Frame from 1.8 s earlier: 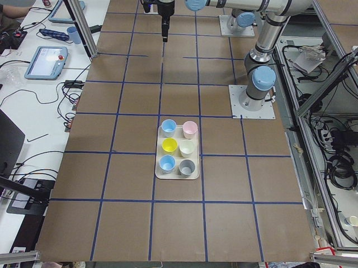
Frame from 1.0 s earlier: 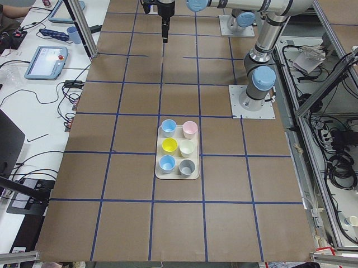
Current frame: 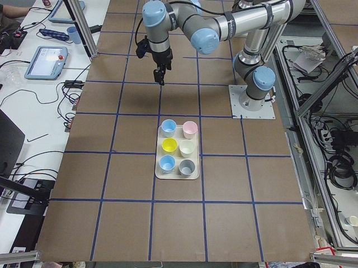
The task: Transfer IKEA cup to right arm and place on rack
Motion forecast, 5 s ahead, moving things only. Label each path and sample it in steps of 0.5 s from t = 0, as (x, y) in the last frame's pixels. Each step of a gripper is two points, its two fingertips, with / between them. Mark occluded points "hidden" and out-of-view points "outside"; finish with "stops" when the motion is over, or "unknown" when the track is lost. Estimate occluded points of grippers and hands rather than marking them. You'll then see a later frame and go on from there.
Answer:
light blue cup: (168, 128) (168, 128) (168, 128) (168, 128) (168, 128) (168, 127) (167, 124) (167, 121) (166, 119) hidden hidden
robot's left gripper: (162, 86)/(169, 72) (154, 114)/(163, 100) (152, 130)/(161, 117) (152, 136)/(162, 123) (155, 136)/(165, 124) (156, 137)/(166, 125) (159, 135)/(165, 129) (163, 130)/(163, 130) (160, 112)/(160, 111) (154, 67)/(154, 66) (155, 34)/(155, 34)

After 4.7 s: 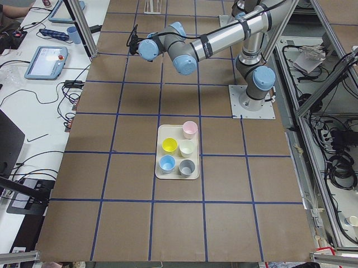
robot's left gripper: (153, 49)/(154, 48) (158, 21)/(158, 21) outside outside outside outside outside outside stops

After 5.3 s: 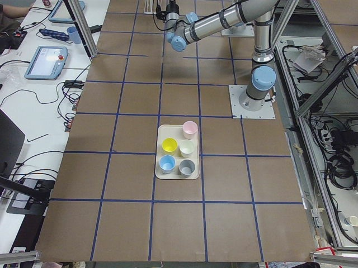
robot's left gripper: outside outside outside outside (169, 19)/(169, 10) (166, 44)/(166, 31) (160, 57)/(163, 43) (159, 48)/(163, 37) (161, 45)/(165, 34) (163, 44)/(165, 33) (164, 44)/(165, 33)

